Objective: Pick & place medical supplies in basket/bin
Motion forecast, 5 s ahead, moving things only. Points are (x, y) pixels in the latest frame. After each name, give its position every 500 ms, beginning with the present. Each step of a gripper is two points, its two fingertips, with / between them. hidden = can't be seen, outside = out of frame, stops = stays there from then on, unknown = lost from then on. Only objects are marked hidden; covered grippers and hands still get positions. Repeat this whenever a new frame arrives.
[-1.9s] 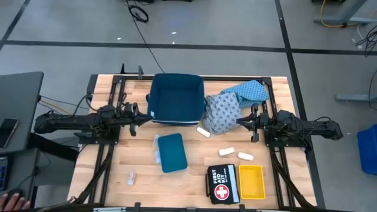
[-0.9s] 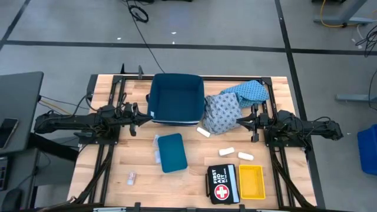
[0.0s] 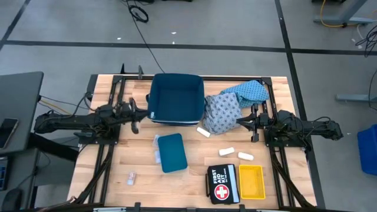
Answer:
robot's left gripper: (152, 111)/(152, 111) (150, 105)/(150, 105) (149, 104)/(149, 104) (149, 103)/(149, 103) (149, 103)/(149, 103) (151, 108)/(151, 109) (152, 108)/(153, 116) (152, 109)/(154, 117) stops
robot's right gripper: (236, 122)/(236, 120) (236, 122)/(236, 120) (236, 122)/(236, 120) (236, 120)/(236, 118) (238, 114)/(238, 113) (236, 119)/(236, 116) (231, 124)/(232, 116) (231, 134)/(231, 125) (244, 150)/(245, 141) (245, 158)/(246, 149) (242, 159)/(242, 151)

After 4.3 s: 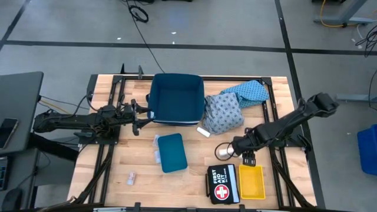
white gauze roll: hidden hidden hidden hidden hidden hidden hidden (188, 146) (175, 147) (175, 148) (172, 151)
robot's right gripper: (245, 156)/(245, 147) (244, 159)/(244, 150) (242, 159)/(242, 151) (244, 156)/(244, 156) (248, 156)/(248, 156) (233, 151)/(233, 151) (208, 148)/(208, 148) (186, 146)/(186, 145) (174, 148)/(173, 147) (175, 149)/(174, 147) (176, 151)/(174, 146)

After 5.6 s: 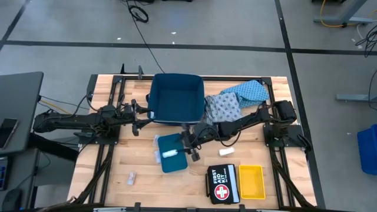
robot's right gripper: (177, 151)/(174, 143) (193, 146)/(191, 138) (200, 137)/(201, 129) (202, 137)/(203, 129) (203, 137)/(203, 131) (204, 140)/(204, 139) (200, 147)/(199, 146) (190, 149)/(190, 147) (178, 154)/(177, 152) (173, 153)/(172, 152) (173, 154)/(172, 150)

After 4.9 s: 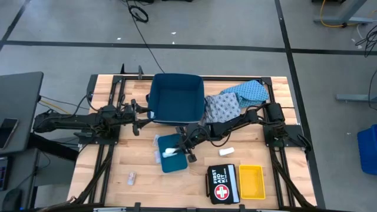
white gauze roll: (171, 151) (176, 161) (178, 164) stops
white gauze roll: (226, 151) (226, 151) (226, 151) (226, 151) (226, 151) hidden hidden hidden hidden (200, 151) (191, 148)
robot's right gripper: (173, 153)/(172, 150) (173, 155)/(170, 147) (182, 150)/(180, 142) (213, 148)/(212, 141) (223, 155)/(222, 147) (228, 156)/(227, 148) (226, 157)/(225, 149) (225, 152)/(224, 150) (220, 153)/(220, 152) (208, 152)/(208, 151) (191, 148)/(190, 147)

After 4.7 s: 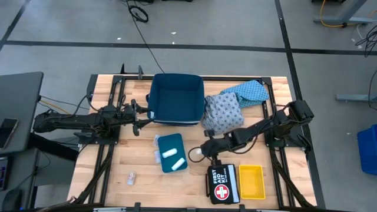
white gauze roll: (200, 151) (185, 146) (176, 148) (174, 149) (173, 149) (172, 151) (172, 152) (172, 153) (173, 155) (174, 158) (175, 160)
robot's left gripper: (153, 110)/(154, 119) (153, 110)/(154, 119) (153, 110)/(154, 119) (153, 110)/(154, 118) (153, 110)/(154, 118) (153, 110)/(154, 118) (153, 110)/(154, 118) (153, 110)/(154, 118) (153, 110)/(154, 119) (155, 115)/(156, 123) (156, 122)/(155, 131)
robot's right gripper: (202, 151)/(201, 150) (184, 148)/(184, 146) (175, 151)/(175, 149) (173, 152)/(172, 150) (173, 153)/(172, 148) (174, 156)/(172, 148) (174, 153)/(172, 146) (174, 153)/(172, 146) (175, 152)/(173, 143) (184, 151)/(183, 144) (187, 152)/(186, 145)

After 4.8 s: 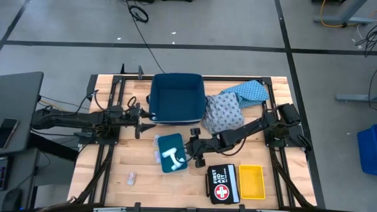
robot's left gripper: (156, 117)/(156, 126) (155, 130)/(153, 138) (156, 121)/(156, 128) (153, 132)/(150, 139) (153, 133)/(150, 139) (154, 134)/(152, 140) (155, 133)/(153, 140) (153, 141)/(152, 146) (152, 138)/(154, 143) (154, 135)/(157, 142) (156, 141)/(159, 148)
robot's right gripper: (186, 152)/(185, 145) (189, 151)/(188, 144) (183, 150)/(182, 142) (182, 133)/(182, 128) (182, 119)/(182, 119) (179, 119)/(179, 119) (186, 143)/(186, 139) (193, 146)/(192, 139) (196, 147)/(195, 140) stops

